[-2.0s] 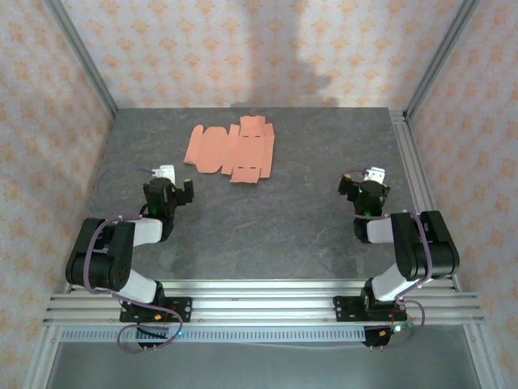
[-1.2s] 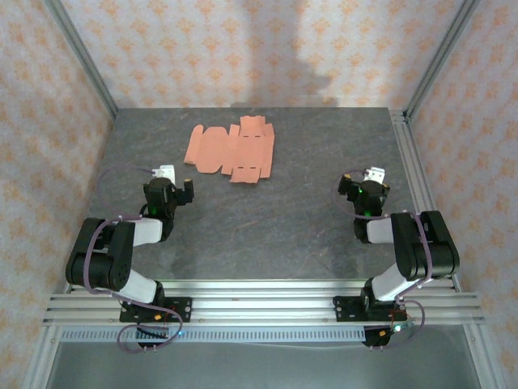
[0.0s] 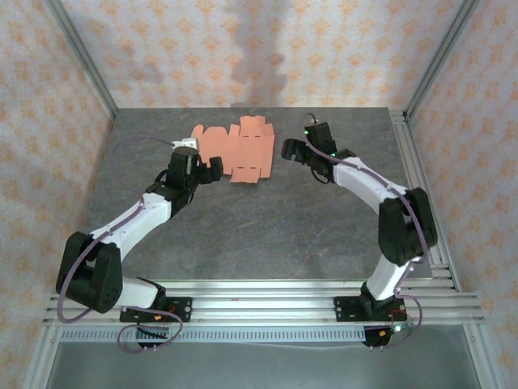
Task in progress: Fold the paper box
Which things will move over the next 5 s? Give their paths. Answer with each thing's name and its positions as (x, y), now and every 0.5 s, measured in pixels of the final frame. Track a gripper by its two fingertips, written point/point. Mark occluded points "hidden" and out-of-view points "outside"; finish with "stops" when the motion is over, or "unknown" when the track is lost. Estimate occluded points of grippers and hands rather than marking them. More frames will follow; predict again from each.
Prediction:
salmon paper box: (233, 150) (233, 150) (234, 149) (239, 158) (246, 175) (254, 192) (257, 199) stops
robot's left gripper: (187, 165)/(215, 161) (186, 169)/(214, 164) (189, 172)/(217, 166) (193, 176)/(220, 170) (231, 184)/(253, 176) (246, 199)/(255, 193) stops
robot's right gripper: (289, 148)/(315, 154) (272, 159)/(280, 164) (268, 161)/(268, 161) (277, 175)/(277, 175) (295, 194)/(295, 194) (296, 200)/(300, 200) (303, 183)/(311, 186) (294, 193)/(300, 195) (289, 194)/(296, 196) stops

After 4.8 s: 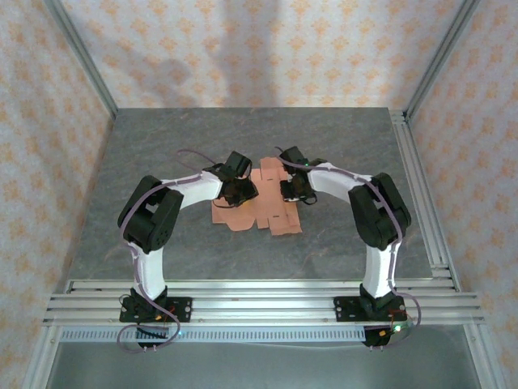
robot's left gripper: (247, 199)/(254, 195) (247, 199)/(254, 195) (247, 199)/(254, 195) (245, 199)/(257, 193) (244, 166)/(267, 155) (268, 146)/(284, 140) (269, 155)/(285, 150) (279, 162)/(288, 158) (261, 159)/(286, 151) (219, 153)/(245, 144) (227, 160)/(250, 162)
robot's right gripper: (289, 197)/(294, 196) (293, 188)/(303, 187) (292, 190)/(299, 189) (295, 190)/(295, 190) (293, 184)/(293, 184) (289, 181)/(289, 181) (288, 181)/(288, 181) (289, 181)/(289, 181) (289, 181)/(289, 181) (287, 185)/(287, 185) (283, 186)/(283, 186)

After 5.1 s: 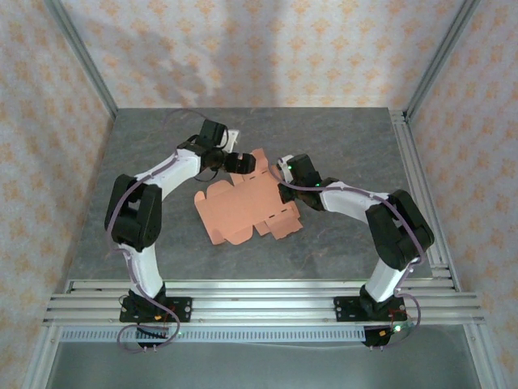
robot's left gripper: (230, 163)/(252, 165) (240, 171)/(258, 172) (247, 179)/(264, 182) (236, 162)/(258, 164) (214, 172)/(239, 171) (208, 177)/(234, 175) (207, 178)/(233, 177) (206, 178)/(232, 177) (192, 172)/(216, 163) (185, 172)/(206, 161) (188, 170)/(209, 160)
robot's right gripper: (283, 186)/(283, 186) (283, 186)/(283, 186) (284, 187)/(284, 187) (285, 186)/(285, 186) (280, 188)/(293, 183) (287, 189)/(295, 187) (288, 196)/(293, 194) (290, 193)/(290, 193) (281, 187)/(281, 187) (277, 185)/(277, 185) (274, 185)/(274, 185)

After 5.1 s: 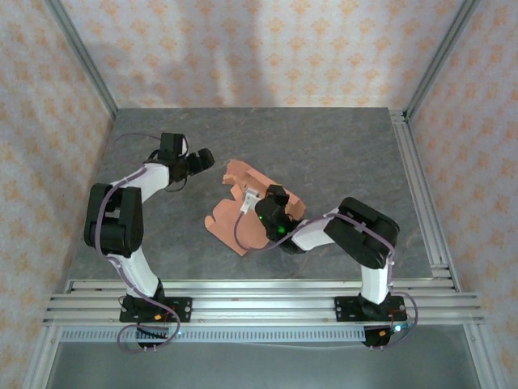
robot's left gripper: (188, 169)/(209, 159) (194, 166)/(213, 158) (203, 166)/(222, 159) (213, 171)/(231, 165) (216, 176)/(233, 171) (218, 187)/(235, 183) (223, 189)/(238, 187) (227, 190)/(241, 189) (230, 188)/(242, 188) (235, 188)/(245, 189) (238, 188)/(245, 189)

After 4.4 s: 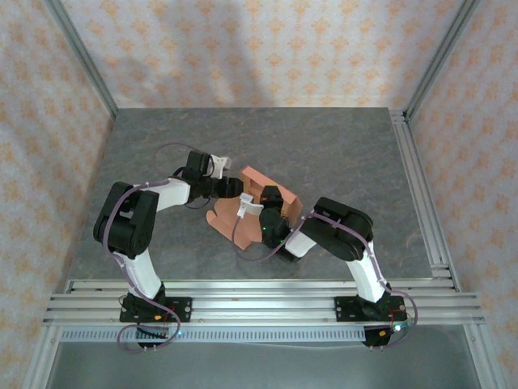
salmon paper box: (253, 207) (254, 207) (254, 207) (254, 207) (251, 207) (258, 199) (263, 195) (263, 196) (262, 197) (260, 199) (257, 199)
robot's right gripper: (270, 183)/(270, 183) (271, 183)/(271, 183) (270, 183)/(270, 183) (270, 184)/(270, 184) (266, 196)/(269, 186) (255, 206)/(265, 187) (255, 182)/(277, 166) (275, 132)/(299, 130) (263, 160)/(281, 160) (262, 171)/(274, 171) (262, 174)/(272, 173)

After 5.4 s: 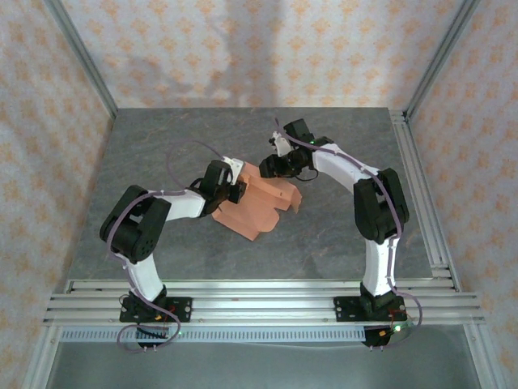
salmon paper box: (255, 199) (252, 197) (252, 196) (256, 195) (256, 195) (252, 198) (250, 203) (248, 207) stops
robot's left gripper: (236, 182)/(243, 184) (237, 180)/(244, 183) (241, 182)/(241, 182) (241, 182)/(241, 182) (239, 179)/(244, 181) (237, 175)/(247, 178) (241, 175)/(242, 176) (237, 189)/(238, 189) (232, 190)/(234, 190) (229, 187)/(236, 190) (232, 185)/(236, 186)
robot's right gripper: (261, 175)/(271, 175) (260, 176)/(270, 176) (259, 176)/(269, 176) (254, 170)/(267, 170) (251, 170)/(263, 170) (250, 172)/(260, 173) (249, 172)/(259, 173) (246, 184)/(256, 185) (240, 179)/(252, 182) stops

